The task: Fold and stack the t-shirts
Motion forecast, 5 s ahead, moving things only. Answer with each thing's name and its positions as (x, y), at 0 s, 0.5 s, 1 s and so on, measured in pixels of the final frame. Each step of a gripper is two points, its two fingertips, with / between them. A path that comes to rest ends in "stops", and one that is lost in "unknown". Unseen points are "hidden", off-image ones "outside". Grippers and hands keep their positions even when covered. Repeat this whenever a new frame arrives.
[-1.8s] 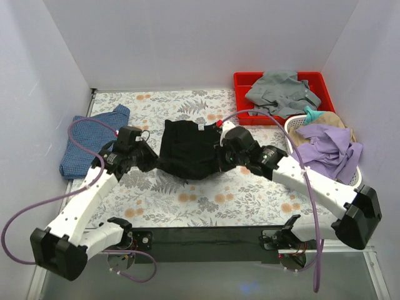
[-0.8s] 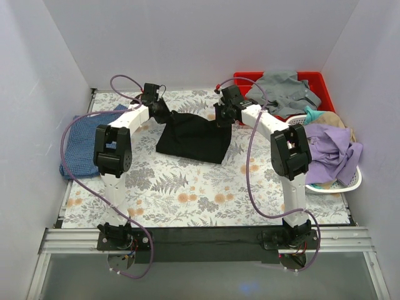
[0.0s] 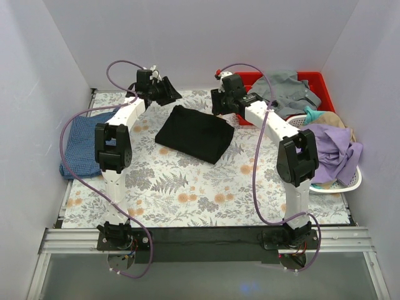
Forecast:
black t-shirt: (195, 134) (195, 134) (197, 134) (201, 135) (204, 136) (198, 136) (195, 141) (194, 146) stops
robot's left gripper: (176, 99)/(180, 96) (186, 110)/(189, 108) (178, 104)/(182, 102) (175, 103)/(179, 101) (181, 116)/(184, 113) (182, 126)/(184, 123) (175, 152)/(179, 149) (163, 141)/(169, 138) (164, 127)/(170, 123) (165, 128)/(171, 125) (166, 130)/(171, 127)
robot's right gripper: (212, 111)/(221, 109) (204, 129)/(212, 128) (217, 134)/(226, 133) (217, 125)/(236, 123) (223, 151)/(241, 154) (213, 140)/(230, 142) (210, 141)/(213, 140) (218, 134)/(234, 130) (208, 124)/(223, 121) (209, 131)/(224, 128) (208, 135)/(208, 135)

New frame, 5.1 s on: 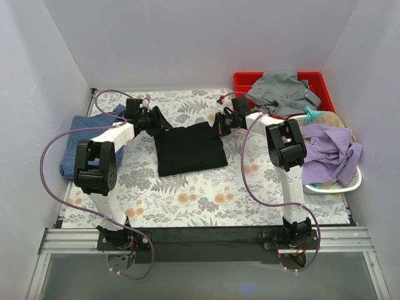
black t-shirt: (191, 150) (196, 151) (196, 151) (196, 151) (196, 151) (197, 151) (211, 150) (200, 108) (153, 93) (114, 93) (111, 99)
robot's left gripper: (166, 130)/(171, 127) (166, 131)/(172, 127) (162, 136)/(172, 130) (154, 156)/(168, 146) (164, 163)/(175, 153) (168, 155)/(179, 146) (195, 152)/(195, 152) (196, 94)/(196, 94) (135, 83)/(136, 83) (93, 80)/(94, 80) (90, 92)/(104, 86)
robot's right gripper: (208, 136)/(208, 136) (213, 132)/(217, 135) (212, 132)/(222, 131) (221, 138)/(233, 136) (222, 134)/(235, 132) (223, 138)/(236, 135) (224, 143)/(237, 140) (226, 143)/(239, 141) (225, 147)/(237, 145) (217, 151)/(228, 149) (210, 154)/(221, 152)

